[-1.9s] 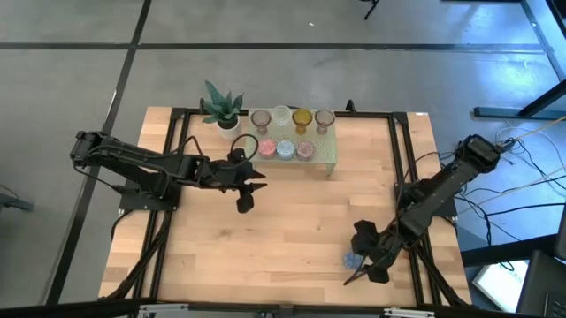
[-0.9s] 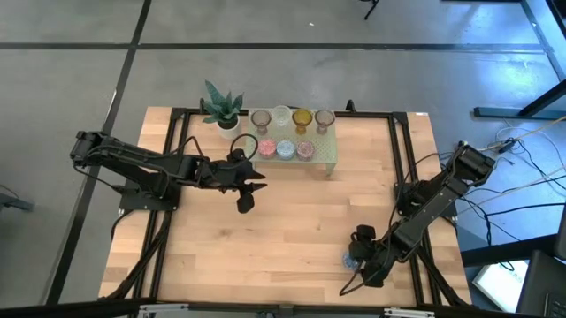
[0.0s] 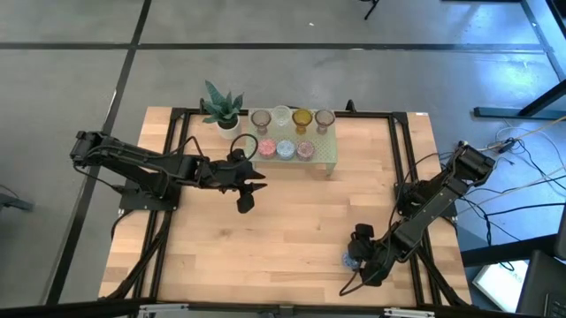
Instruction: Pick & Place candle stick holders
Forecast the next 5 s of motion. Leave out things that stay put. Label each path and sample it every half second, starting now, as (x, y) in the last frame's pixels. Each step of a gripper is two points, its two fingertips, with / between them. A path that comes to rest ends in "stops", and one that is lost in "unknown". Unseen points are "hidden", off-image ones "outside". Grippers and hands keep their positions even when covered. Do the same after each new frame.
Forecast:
blue patterned candle tin: (351, 260) (351, 260) (350, 258) (346, 253) (336, 235) (334, 219) hidden hidden hidden hidden hidden
robot's right gripper: (353, 269)/(351, 250) (352, 269)/(349, 249) (351, 267)/(348, 250) (346, 262)/(345, 246) (332, 243)/(332, 225) (333, 216)/(332, 198) (332, 180)/(333, 162) (326, 159)/(330, 142) (322, 156)/(328, 140) stops

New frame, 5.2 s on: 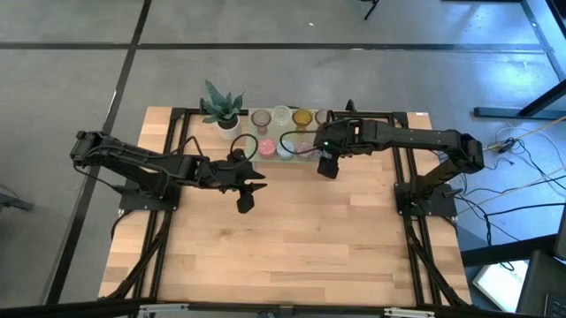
robot's left gripper: (266, 178)/(267, 184) (266, 178)/(267, 184) (266, 178)/(267, 184) (267, 184)/(270, 187) (265, 200)/(266, 204) stops

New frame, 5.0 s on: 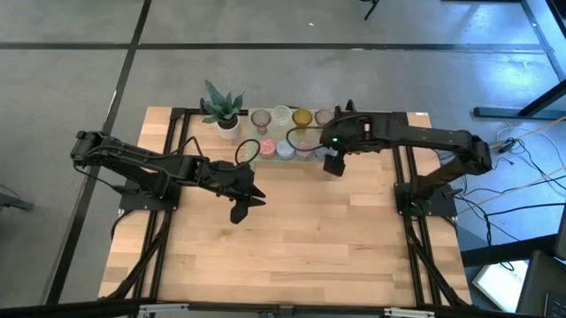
robot's left gripper: (265, 197)/(265, 203) (265, 197)/(265, 203) (265, 197)/(265, 203) (266, 191)/(266, 198) (234, 175)/(232, 182) (209, 175)/(207, 183) (206, 177)/(204, 184) (214, 183)/(212, 191) (216, 184)/(214, 191) (218, 187)/(216, 194) (220, 189)/(218, 196)
robot's right gripper: (325, 156)/(332, 138) (342, 171)/(343, 151) (348, 175)/(349, 155) (352, 183)/(352, 162) (363, 184)/(361, 163) (366, 186)/(364, 166) (367, 189)/(364, 169) (362, 190)/(360, 171) (356, 189)/(355, 170) stops

